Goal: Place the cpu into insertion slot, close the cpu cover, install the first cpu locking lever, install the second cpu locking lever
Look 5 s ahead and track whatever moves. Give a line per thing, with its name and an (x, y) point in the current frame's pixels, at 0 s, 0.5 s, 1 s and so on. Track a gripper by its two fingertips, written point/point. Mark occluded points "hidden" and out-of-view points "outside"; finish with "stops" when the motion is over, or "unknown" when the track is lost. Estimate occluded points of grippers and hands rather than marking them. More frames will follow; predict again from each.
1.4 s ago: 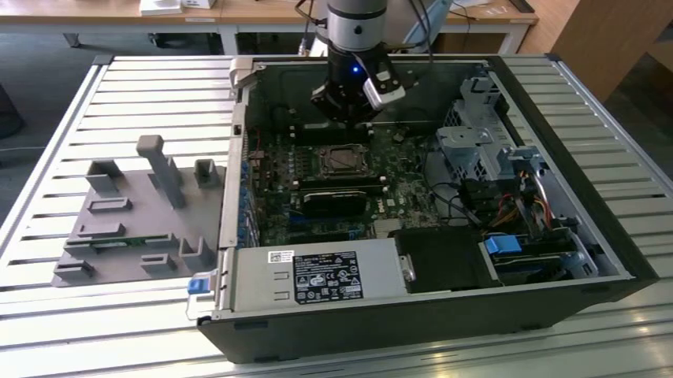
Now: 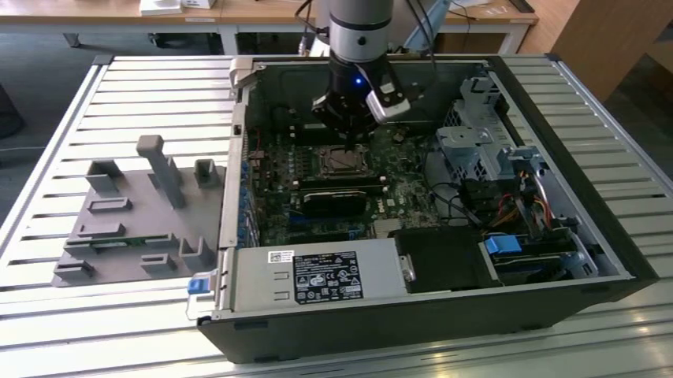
gripper: (350, 153)/(349, 153) (350, 156)/(350, 156) (350, 159)/(349, 159) (350, 164)/(350, 164) (351, 167)/(351, 167) (351, 170)/(350, 170) (347, 172)/(346, 172) (341, 173)/(341, 173) stops

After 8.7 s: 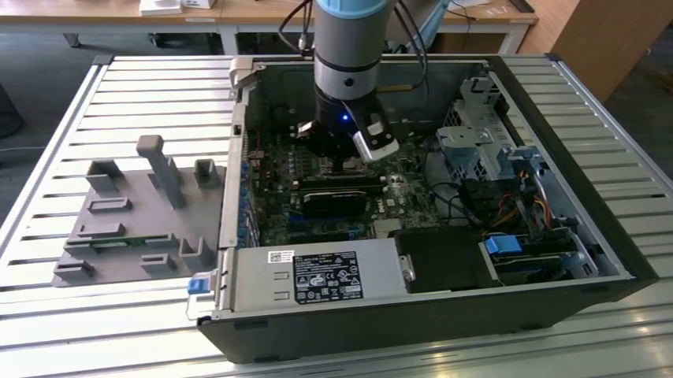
gripper: (338, 174)/(337, 174) (333, 174)/(332, 174) (331, 176)/(331, 176) (331, 177)/(331, 177) (331, 178)/(331, 178) (330, 177)/(329, 177) (329, 178)/(329, 178) (329, 180)/(328, 180) stops

